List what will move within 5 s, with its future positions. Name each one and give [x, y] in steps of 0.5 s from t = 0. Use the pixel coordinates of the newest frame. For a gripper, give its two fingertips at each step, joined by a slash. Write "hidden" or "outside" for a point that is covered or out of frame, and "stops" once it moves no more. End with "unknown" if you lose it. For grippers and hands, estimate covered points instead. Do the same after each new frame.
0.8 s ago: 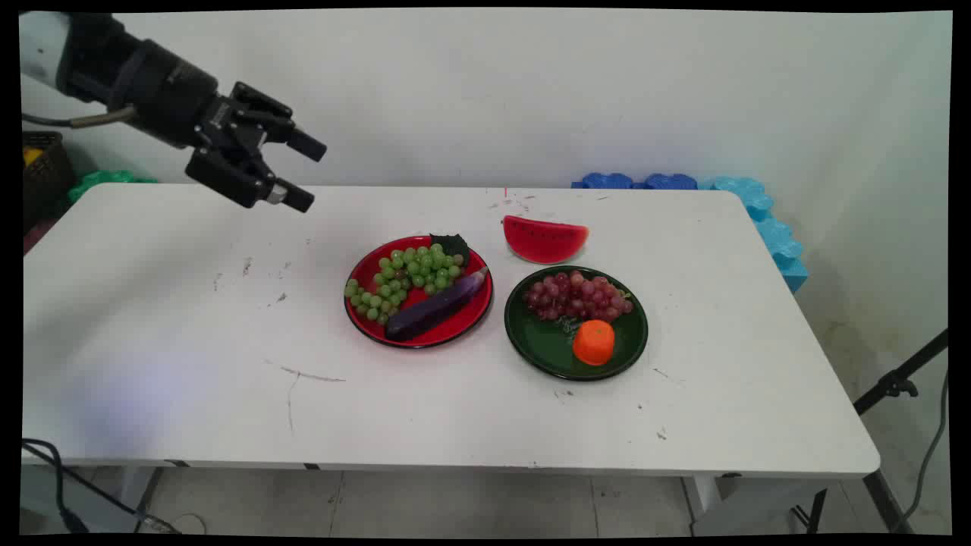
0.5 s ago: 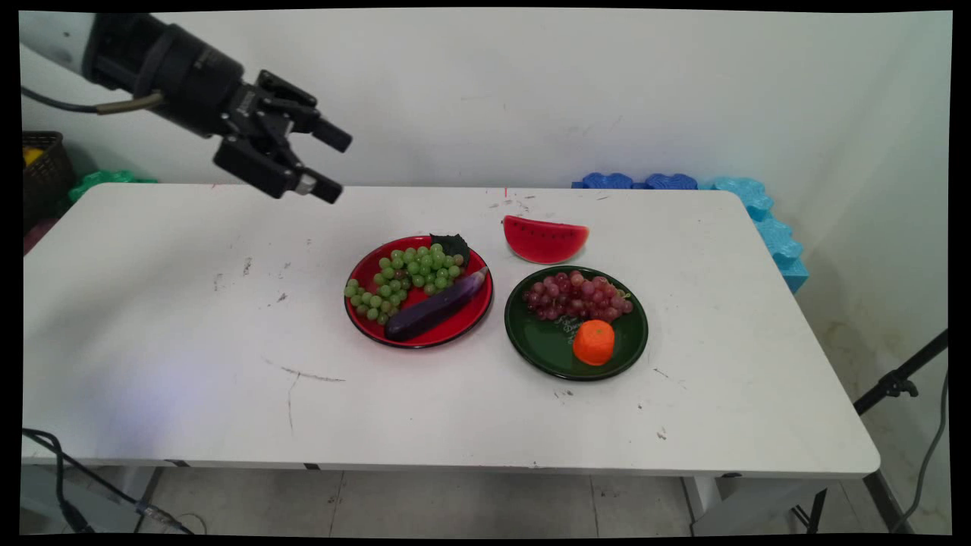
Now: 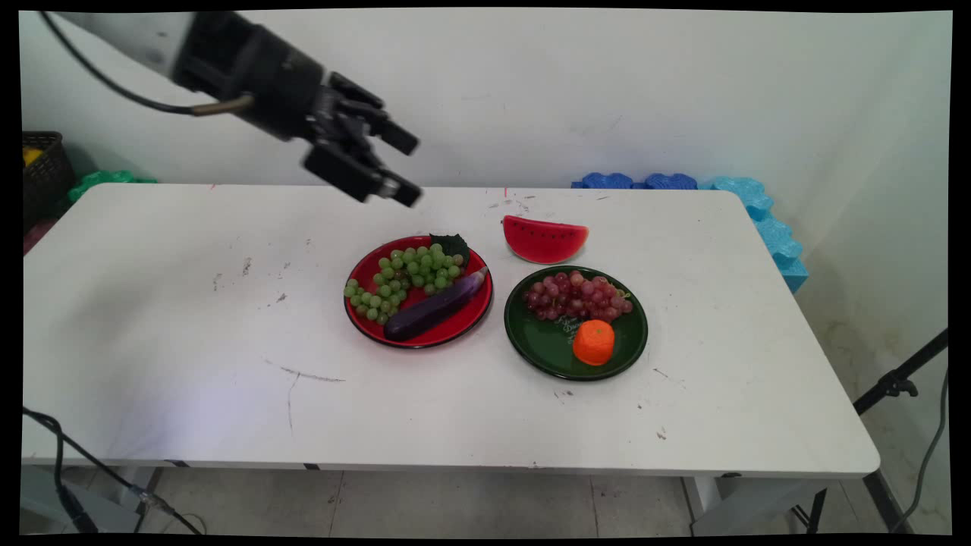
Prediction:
orange fruit: [593, 343] [593, 343] [593, 343] [593, 343] [593, 343] [593, 343] [595, 340] [595, 324] [596, 306] [577, 280] [530, 278]
black robot gripper: [417, 197]/[416, 147] [513, 247]/[494, 195] [549, 287]/[529, 238] [581, 326]/[561, 280] [599, 344]/[579, 297] [604, 353]/[587, 306] [605, 348]/[592, 317] [605, 333]/[595, 304] [605, 317]/[596, 287] [586, 289]/[577, 259] [537, 287]/[534, 255]

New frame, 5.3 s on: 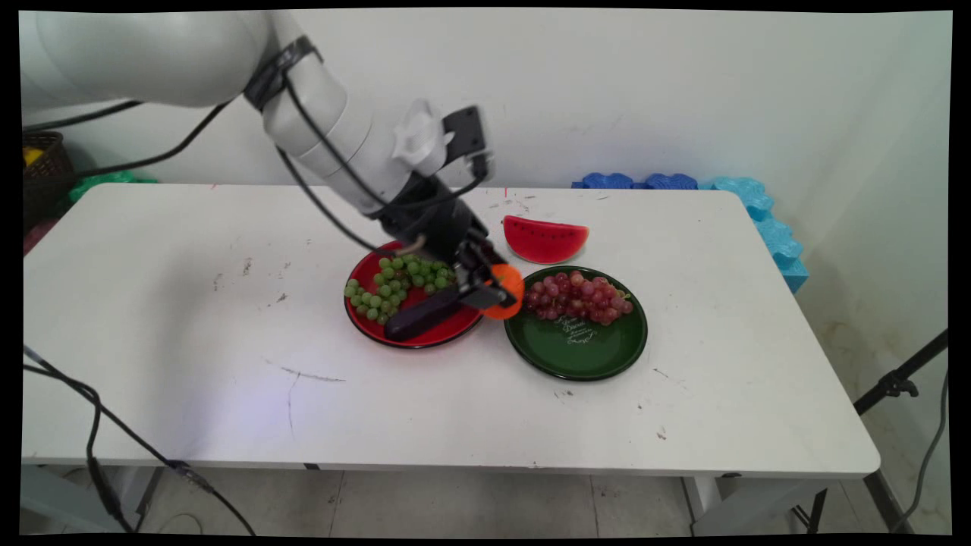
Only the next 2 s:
orange fruit: [498, 291] [478, 328] [472, 349] [471, 358] [466, 361]
black robot gripper: [502, 300]/[507, 268] [479, 340]/[485, 305] [472, 361]/[481, 328] [470, 371]/[481, 335] [466, 385]/[479, 329]

